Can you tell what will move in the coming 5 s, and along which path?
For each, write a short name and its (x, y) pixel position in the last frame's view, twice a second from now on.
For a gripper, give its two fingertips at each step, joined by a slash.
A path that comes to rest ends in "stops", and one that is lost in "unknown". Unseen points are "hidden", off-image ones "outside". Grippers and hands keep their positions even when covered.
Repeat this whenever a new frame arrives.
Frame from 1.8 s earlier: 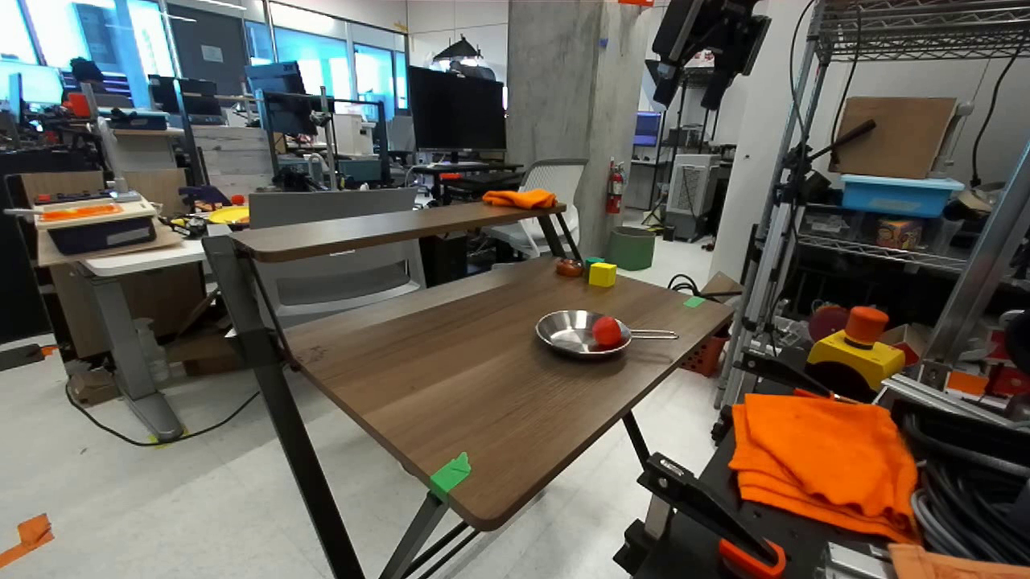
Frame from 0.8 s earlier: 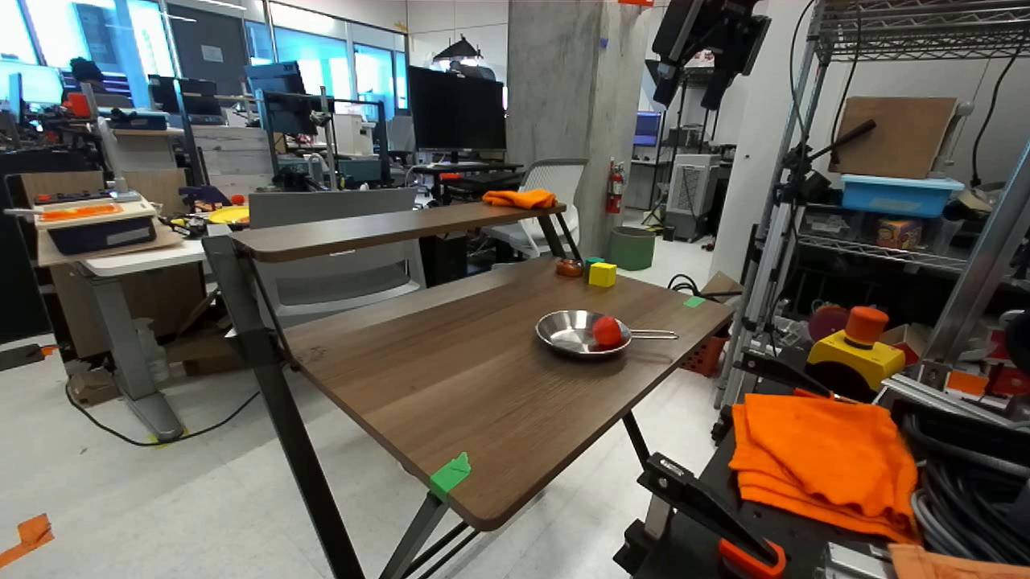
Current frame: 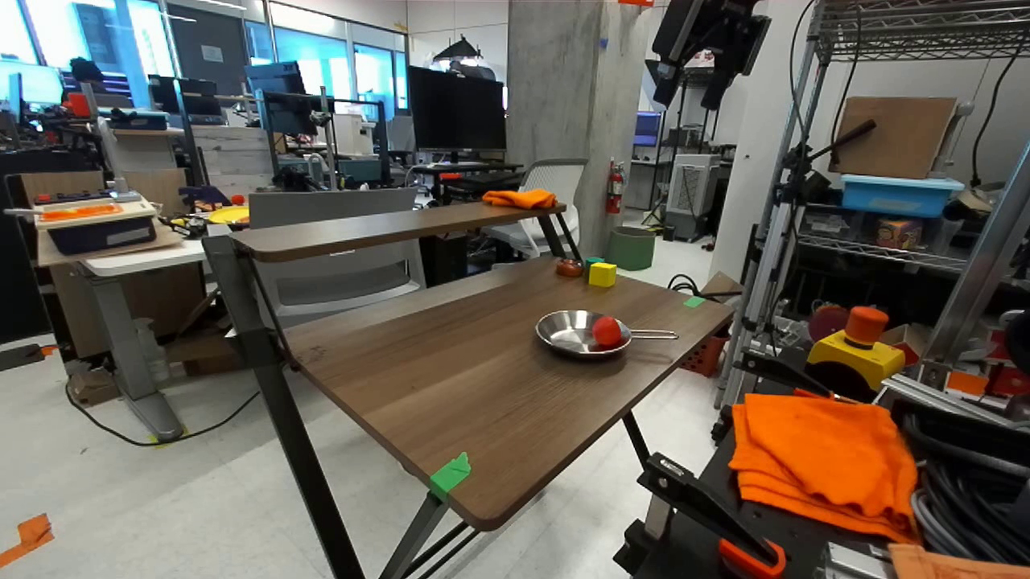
gripper: (707, 108)/(664, 104) (707, 108)/(664, 104) (707, 108)/(664, 104) (707, 108)/(664, 104) (707, 108)/(664, 104) (707, 108)/(664, 104) (707, 108)/(664, 104) (707, 108)/(664, 104) (708, 115)/(664, 111) (719, 149)/(673, 144) (689, 156)/(649, 161)

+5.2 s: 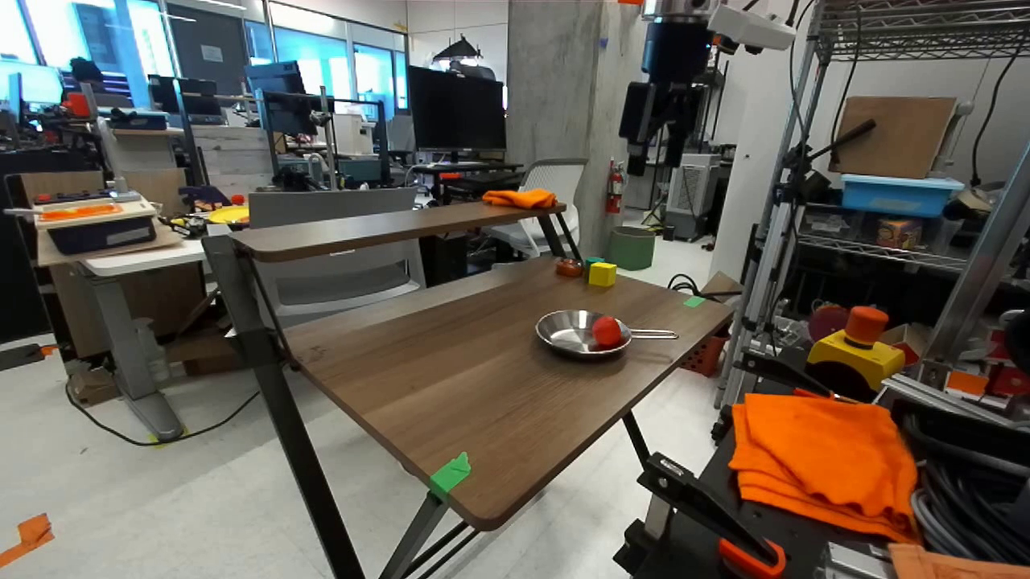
gripper: (671, 168)/(637, 176) (657, 207)/(644, 221) (662, 229)/(650, 249) (657, 223)/(630, 249) (648, 247)/(614, 268) (622, 262)/(593, 280) (632, 271)/(608, 289) (648, 289)/(626, 308) (650, 291)/(630, 315) (631, 293)/(618, 320) (622, 303)/(612, 326)

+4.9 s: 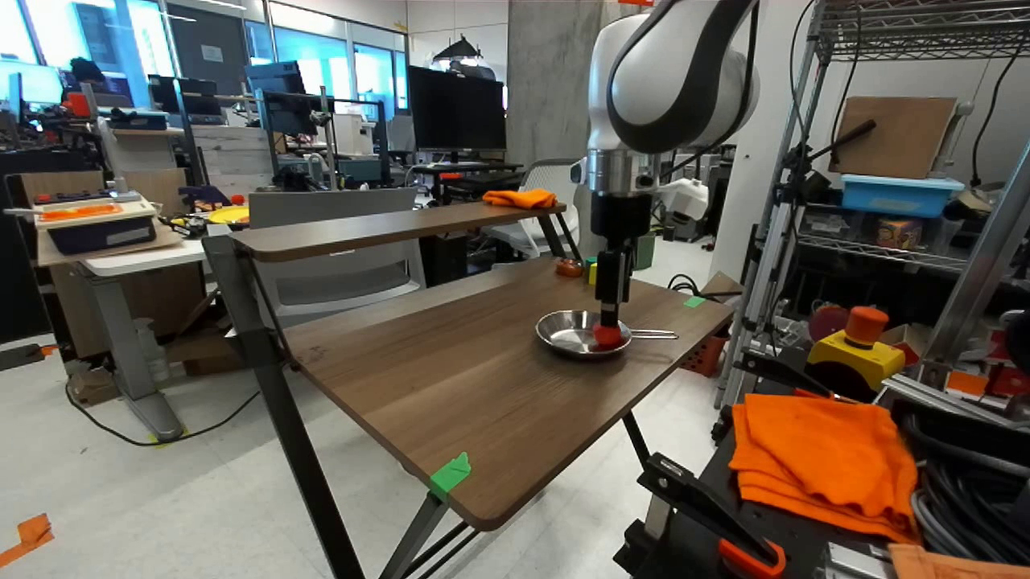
gripper: (621, 302)/(610, 325) (627, 305)/(620, 326) (631, 294)/(632, 318) (638, 302)/(645, 329) (626, 296)/(628, 326) (612, 303)/(610, 332) (607, 312)/(603, 337) (613, 311)/(609, 335) (625, 311)/(622, 335) stops

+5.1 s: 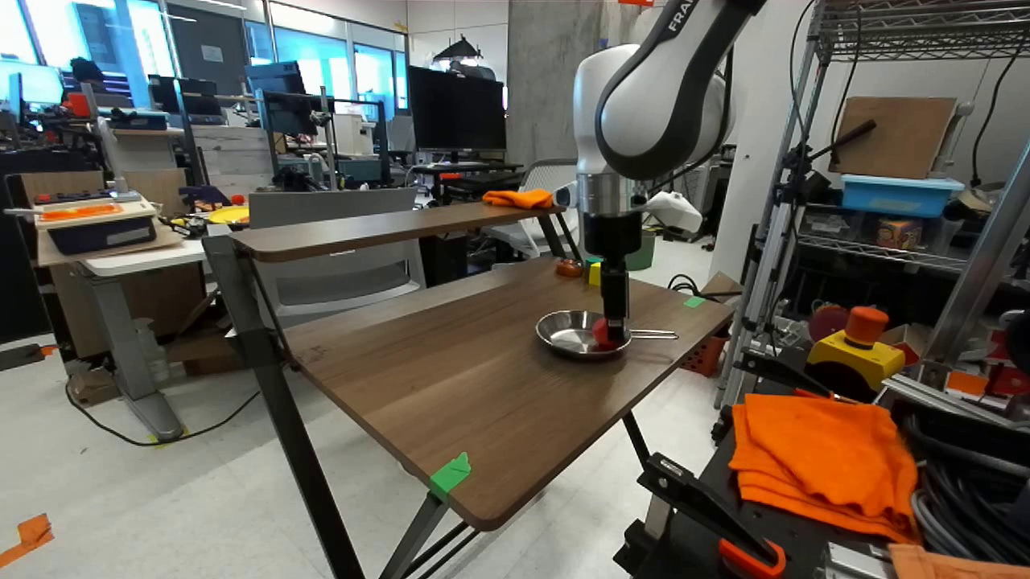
gripper: (614, 314)/(616, 339) (610, 312)/(611, 335) (608, 317)/(608, 328) (603, 312)/(603, 318) (603, 310)/(603, 319) (608, 309)/(608, 332) (615, 316)/(615, 342) (617, 316)/(617, 341) (616, 322)/(616, 341) (616, 326)/(615, 339) (609, 322)/(608, 335)

